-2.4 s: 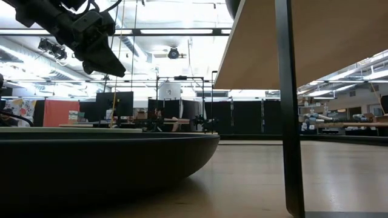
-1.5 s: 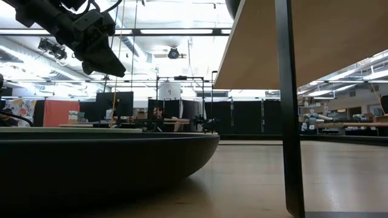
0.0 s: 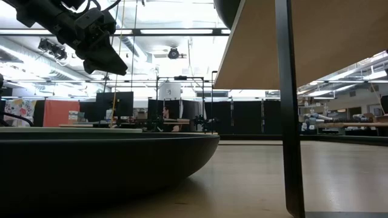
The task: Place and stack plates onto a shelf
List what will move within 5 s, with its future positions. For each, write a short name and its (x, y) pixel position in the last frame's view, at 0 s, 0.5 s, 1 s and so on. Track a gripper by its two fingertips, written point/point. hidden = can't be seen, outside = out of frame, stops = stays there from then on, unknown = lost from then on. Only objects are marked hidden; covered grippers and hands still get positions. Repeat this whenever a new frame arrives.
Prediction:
robot's right gripper: outside outside outside outside outside outside outside outside outside outside (346, 11)/(346, 11)

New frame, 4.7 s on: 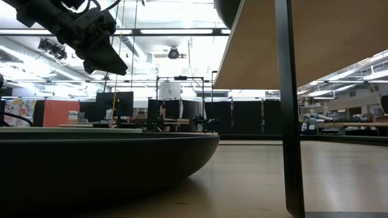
robot's left gripper: (125, 73)/(126, 68) (125, 73)/(126, 68) (125, 73)/(126, 68) (125, 73)/(126, 68) (125, 73)/(126, 68) (125, 73)/(126, 68) (125, 73)/(126, 68) (125, 73)/(126, 68) (125, 73)/(126, 68) (125, 73)/(126, 68) (123, 68)/(124, 61)
robot's right gripper: (383, 6)/(383, 6) (335, 10)/(335, 10) (305, 9)/(305, 10) (286, 32)/(286, 32) (277, 48)/(277, 48) (276, 54)/(276, 54) (276, 53)/(276, 54) (274, 50)/(278, 57) (289, 56)/(293, 64) (301, 51)/(306, 58) (306, 39)/(308, 47)

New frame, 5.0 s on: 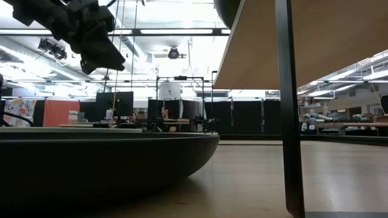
large black plate: (88, 170) (88, 170) (88, 170) (88, 170) (88, 170) (88, 170) (88, 170) (88, 170) (88, 164) (87, 147) (85, 131)
robot's left gripper: (123, 68)/(124, 61) (130, 36)/(127, 26) outside (157, 47)/(151, 36) (125, 94)/(117, 89) (115, 134)/(106, 135) (122, 134)/(115, 134) (119, 135)/(112, 134) (89, 131)/(72, 126) (142, 126)/(137, 126) (140, 134)/(135, 135)
robot's right gripper: (306, 39)/(308, 47) (308, 34)/(309, 41) (333, 50)/(333, 58) (352, 51)/(348, 61) (353, 49)/(348, 60) stops

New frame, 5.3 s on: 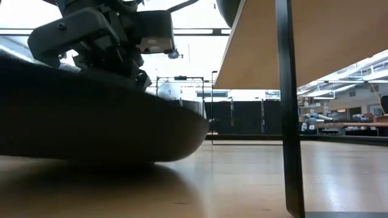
large black plate: (85, 121) (76, 158) (72, 166) stops
robot's left gripper: (143, 134)/(137, 134) (148, 126)/(142, 124) (137, 121)/(126, 115) outside outside outside outside outside outside outside outside

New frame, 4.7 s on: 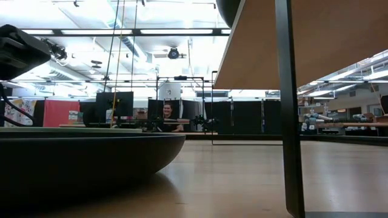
transparent teal plate: hidden hidden hidden hidden (62, 72) (79, 20) (126, 13) (171, 23) (201, 30) (224, 34) (247, 38)
robot's left gripper: outside outside outside outside outside outside outside (155, 5)/(155, 5) (201, 9)/(201, 9) outside (245, 17)/(245, 17)

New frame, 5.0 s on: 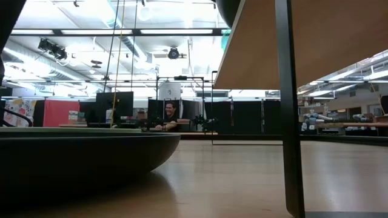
robot's left gripper: (245, 17)/(245, 17) (249, 27)/(249, 27) (249, 30)/(249, 30) (249, 31)/(249, 30) (247, 34)/(247, 32) (239, 14)/(239, 10) (172, 7)/(170, 0) (138, 1)/outside (102, 45)/(102, 44) (81, 109)/(85, 106) (83, 128)/(89, 125)

